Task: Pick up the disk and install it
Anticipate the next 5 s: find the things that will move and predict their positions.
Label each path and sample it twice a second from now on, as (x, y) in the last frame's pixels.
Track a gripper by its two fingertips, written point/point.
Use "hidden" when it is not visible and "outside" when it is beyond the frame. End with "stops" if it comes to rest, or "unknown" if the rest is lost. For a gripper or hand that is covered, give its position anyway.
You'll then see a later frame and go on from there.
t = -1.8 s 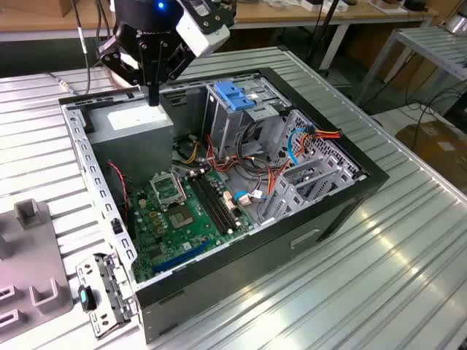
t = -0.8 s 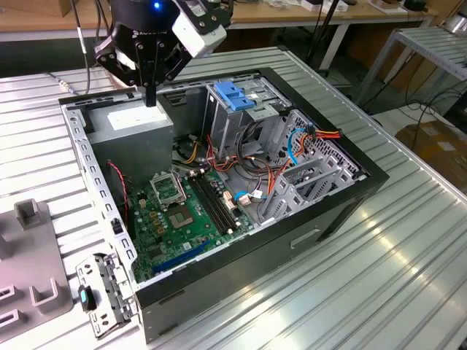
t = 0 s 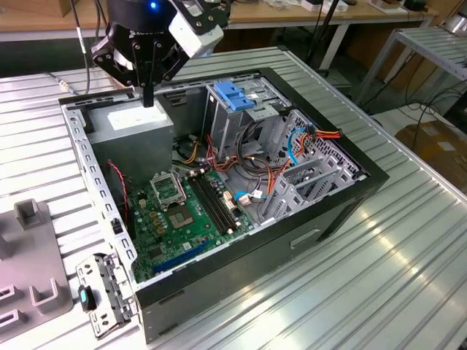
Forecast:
gripper: (150, 106)/(150, 106) (148, 107)/(148, 107) (147, 107)/(146, 107) (145, 107)/(145, 107) (144, 108)/(144, 108) (143, 108)/(142, 108) (141, 108)/(141, 108) (139, 109)/(139, 109) (138, 109)/(137, 109) (136, 109)/(136, 109) (134, 110)/(133, 110)

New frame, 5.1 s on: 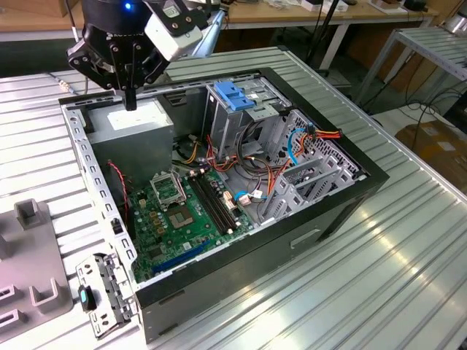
gripper: (133, 110)/(133, 110) (131, 110)/(131, 110) (129, 111)/(129, 111) (127, 111)/(126, 111) (125, 112)/(125, 112) (123, 112)/(122, 112) (120, 113)/(120, 113) (118, 113)/(118, 113) (117, 113)/(116, 114) (115, 114)/(114, 114) (113, 114)/(112, 114)

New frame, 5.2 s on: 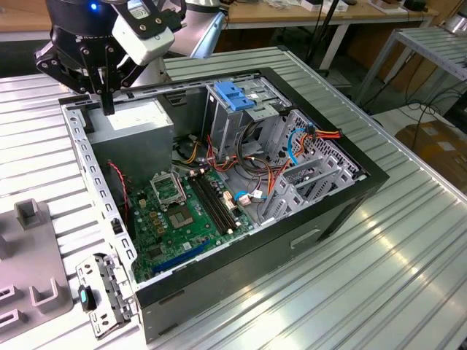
gripper: (112, 114)/(111, 115) (110, 115)/(109, 115) (108, 115)/(107, 115) (106, 116)/(105, 116) (104, 116)/(103, 116) (101, 117)/(101, 117) (99, 117)/(98, 117) (96, 118)/(96, 118) (94, 118)/(94, 118) (92, 119)/(91, 119) (89, 119)/(88, 119)

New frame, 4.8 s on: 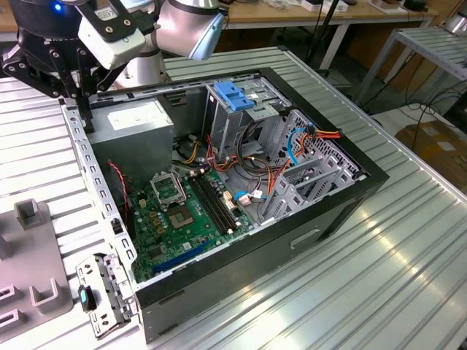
gripper: (90, 119)/(89, 119) (87, 120)/(86, 120) (84, 120)/(83, 121) (80, 121)/(80, 121) (77, 122)/(77, 122) (74, 123)/(73, 123) (70, 123)/(69, 124) (65, 124)/(64, 124) (59, 125)/(59, 125) (54, 126)/(53, 126) (49, 127)/(48, 127)

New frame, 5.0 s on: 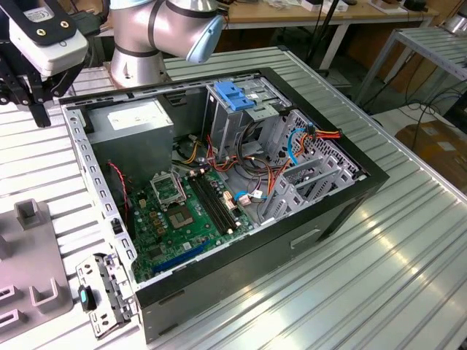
gripper: (49, 127)/(48, 127) (44, 128)/(44, 128) (39, 129)/(38, 129) (32, 131)/(31, 131) (25, 132)/(24, 132) (13, 135)/(12, 135) (5, 136)/(4, 136) outside outside outside outside

